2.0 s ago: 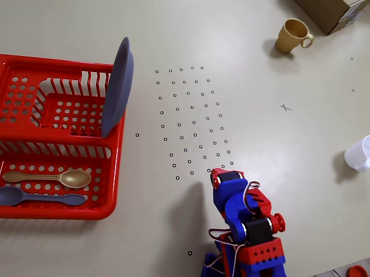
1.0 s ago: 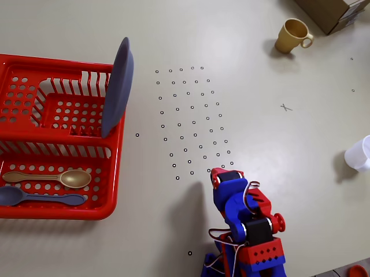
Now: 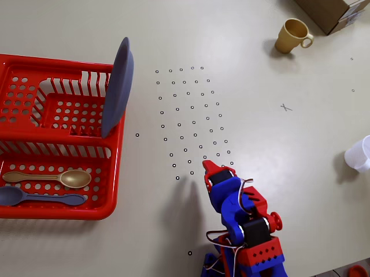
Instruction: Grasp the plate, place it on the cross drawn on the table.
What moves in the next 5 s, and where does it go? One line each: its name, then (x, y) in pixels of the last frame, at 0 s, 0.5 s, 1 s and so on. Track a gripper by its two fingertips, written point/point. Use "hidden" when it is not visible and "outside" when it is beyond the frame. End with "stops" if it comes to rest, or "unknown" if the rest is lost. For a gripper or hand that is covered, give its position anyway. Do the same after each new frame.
blue plate: (117, 87) (117, 87) (117, 87) (117, 87) (117, 87) (119, 88) (121, 88) (118, 87) (122, 86) (146, 81) (193, 56)
red and blue gripper: (204, 162)/(209, 164) (185, 133)/(193, 136) (148, 105)/(176, 103) (130, 93)/(166, 90) (117, 89)/(151, 95) (103, 104)/(134, 105) (104, 107)/(131, 106) (116, 103)/(129, 105) (129, 95)/(136, 98) (161, 73)/(168, 77) (216, 47)/(221, 53)

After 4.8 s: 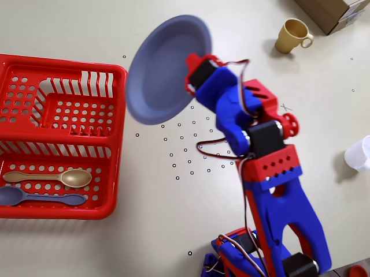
blue plate: (168, 70) (229, 35) (268, 59) (288, 85) (292, 96) (287, 100) (280, 96) stops
red and blue gripper: (189, 56)/(195, 62) (256, 33)/(260, 40) (295, 58)/(296, 65) (310, 86)/(309, 92) (309, 100)/(308, 105) (302, 112)/(302, 118) (299, 116)/(298, 130) (271, 94)/(272, 114) (248, 129)/(250, 143) (224, 165)/(227, 172) (211, 187)/(215, 189)

